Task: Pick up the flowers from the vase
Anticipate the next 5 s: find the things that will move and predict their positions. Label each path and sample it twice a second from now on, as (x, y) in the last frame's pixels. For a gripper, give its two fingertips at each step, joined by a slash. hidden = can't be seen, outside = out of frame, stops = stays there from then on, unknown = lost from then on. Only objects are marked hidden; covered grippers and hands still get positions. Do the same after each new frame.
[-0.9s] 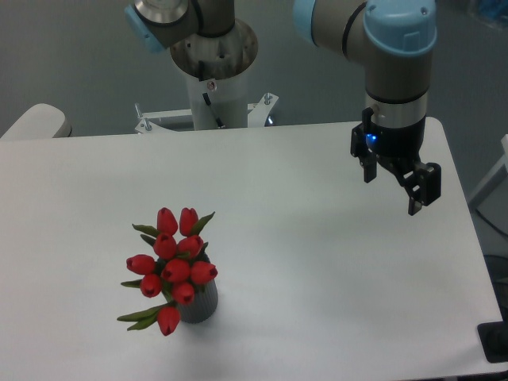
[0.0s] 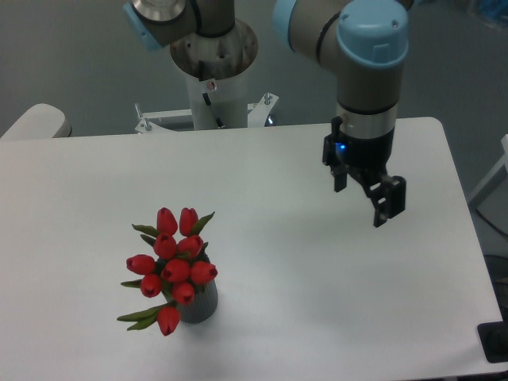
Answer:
gripper: (380, 221)/(343, 189) (345, 234)/(312, 199) (291, 244)/(258, 209) (240, 256)/(200, 220) (232, 262)/(193, 226) (214, 270)/(179, 232) (208, 279)/(174, 240) (203, 283)/(171, 244) (186, 281)/(166, 256) (184, 278)/(173, 265) (183, 271)/(172, 257)

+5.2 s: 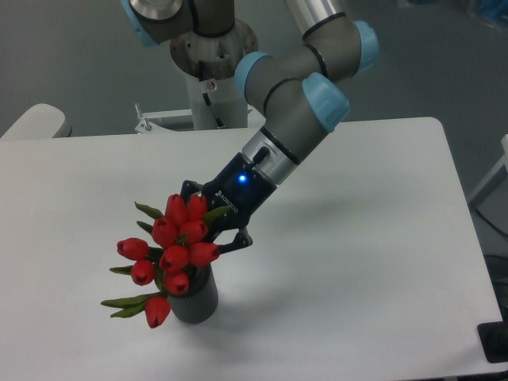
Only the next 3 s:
red tulip bouquet: (169, 256) (173, 252) (182, 240) (218, 227) (299, 218) (369, 215) (402, 210)
gripper: (184, 263)/(171, 249) (186, 262)/(171, 248) (189, 253)/(172, 238) (213, 241)/(195, 226) (287, 237)/(267, 224) (366, 238)/(345, 227) (394, 227)/(373, 217)

